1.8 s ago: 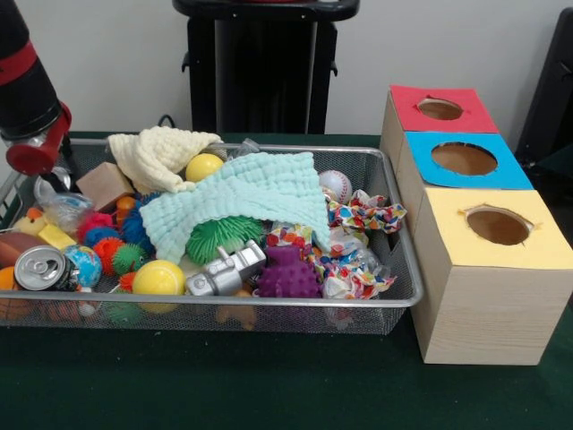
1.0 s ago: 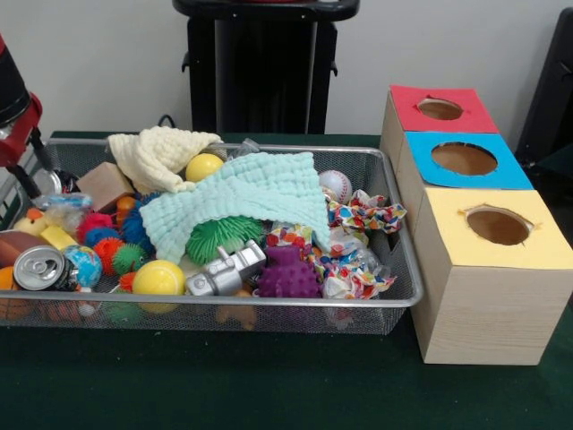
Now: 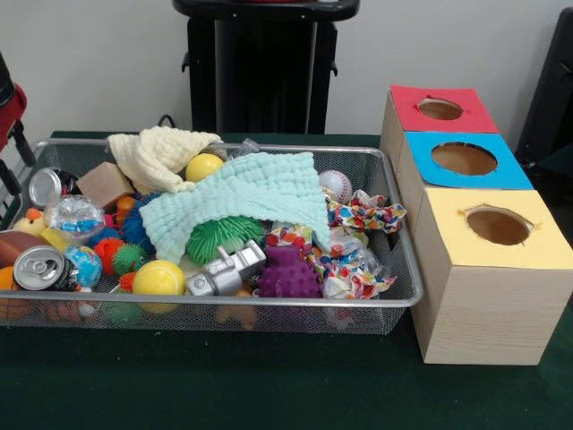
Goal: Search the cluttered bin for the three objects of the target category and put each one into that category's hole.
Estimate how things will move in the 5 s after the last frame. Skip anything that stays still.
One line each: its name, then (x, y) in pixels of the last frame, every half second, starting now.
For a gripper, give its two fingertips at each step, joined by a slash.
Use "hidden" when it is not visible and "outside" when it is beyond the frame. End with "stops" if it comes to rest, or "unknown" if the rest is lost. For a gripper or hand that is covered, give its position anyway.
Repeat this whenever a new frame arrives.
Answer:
gripper: (29, 171)/(20, 192) (44, 184)/(36, 205) (58, 209)/(50, 231) (52, 217)/(43, 239) (53, 213)/(44, 236) (49, 210)/(39, 233) (50, 219)/(41, 241) (51, 224)/(43, 247) stops

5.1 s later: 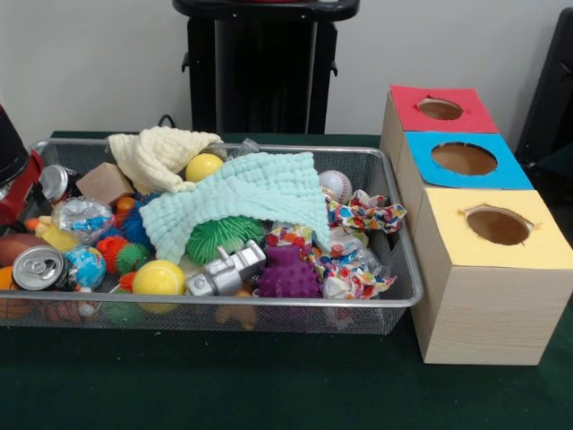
yellow plush duck keychain: (39, 226) (39, 226) (39, 226) (39, 226) (39, 226) (39, 226) (39, 226) (41, 225) (43, 225) (39, 217) (27, 194)
gripper: (52, 228)/(42, 250) (52, 229)/(42, 251) (51, 229)/(41, 251) (51, 229)/(41, 252) (51, 229)/(41, 252) (51, 229)/(41, 252) (51, 229)/(41, 252) (48, 239)/(46, 242) (48, 239)/(46, 242) (46, 236)/(45, 239) (27, 202)/(26, 205)

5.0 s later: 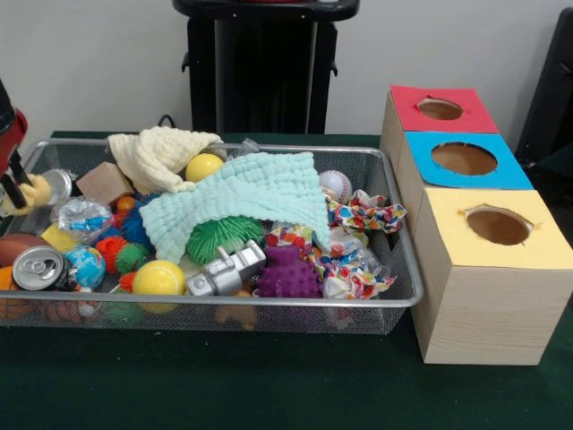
yellow plush duck keychain: (27, 194) (2, 150) (3, 109) (32, 82) (72, 54) (125, 16) (177, 18) (223, 50) (273, 44) (283, 38) (311, 39)
gripper: (27, 202)/(26, 205) outside outside (30, 87)/(28, 90) (69, 57)/(66, 59) (120, 17)/(117, 18) (175, 13)/(172, 14) (209, 50)/(206, 51) (270, 48)/(267, 49) (277, 36)/(273, 36) (302, 37)/(298, 37)

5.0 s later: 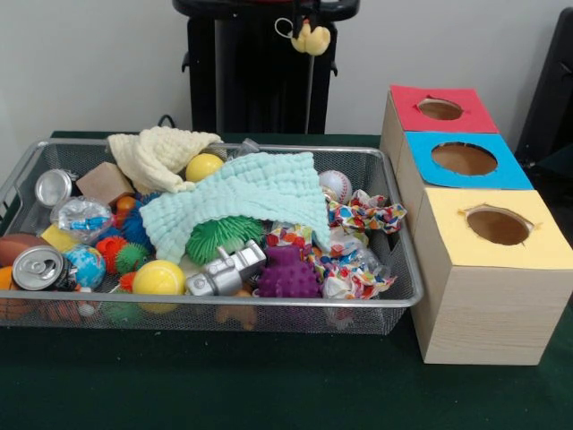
yellow plush duck keychain: (311, 39) (329, 44) (353, 43) (380, 37) (397, 34) (394, 44) (398, 59) (407, 66) (414, 73) (424, 75) (439, 79)
gripper: (305, 37)/(302, 37) (325, 42)/(321, 42) (347, 42)/(344, 42) (376, 35)/(373, 35) (393, 31)/(390, 31) (388, 43)/(385, 43) (394, 59)/(391, 59) (400, 66)/(397, 65) (406, 73)/(404, 72) (417, 73)/(414, 72) (431, 78)/(428, 77)

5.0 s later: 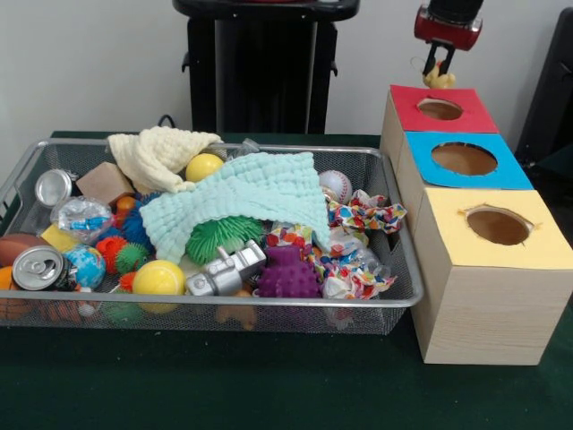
yellow plush duck keychain: (439, 79) (449, 78) (447, 44) (443, 33) (434, 62) (429, 89) (439, 104) (445, 117) (442, 121) (437, 117) (437, 112)
gripper: (431, 78)/(428, 77) (440, 76)/(437, 75) (438, 35)/(435, 35) (434, 30)/(431, 29) (420, 66)/(416, 65) (419, 100)/(415, 99) (428, 112)/(424, 112) (441, 132)/(438, 131) (438, 134)/(435, 133) (420, 122)/(418, 122) (422, 114)/(420, 114)

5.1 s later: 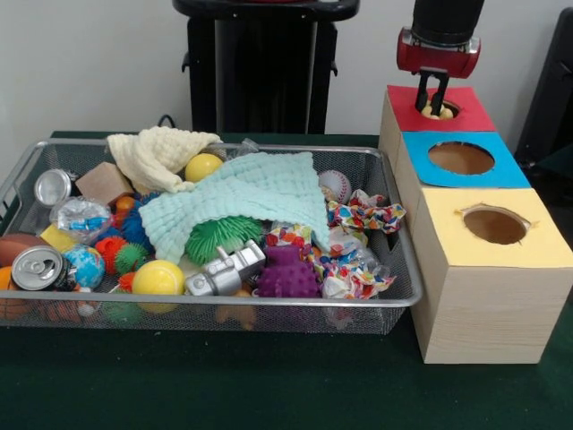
gripper: (422, 115)/(420, 114) (424, 109)/(422, 109) (426, 105)/(424, 104) (426, 105)/(424, 105) (426, 107)/(424, 106) (424, 111)/(422, 111) (421, 124)/(420, 123) (419, 138)/(418, 138) (426, 138)/(418, 138) (437, 137)/(415, 137) (437, 137)/(415, 137)

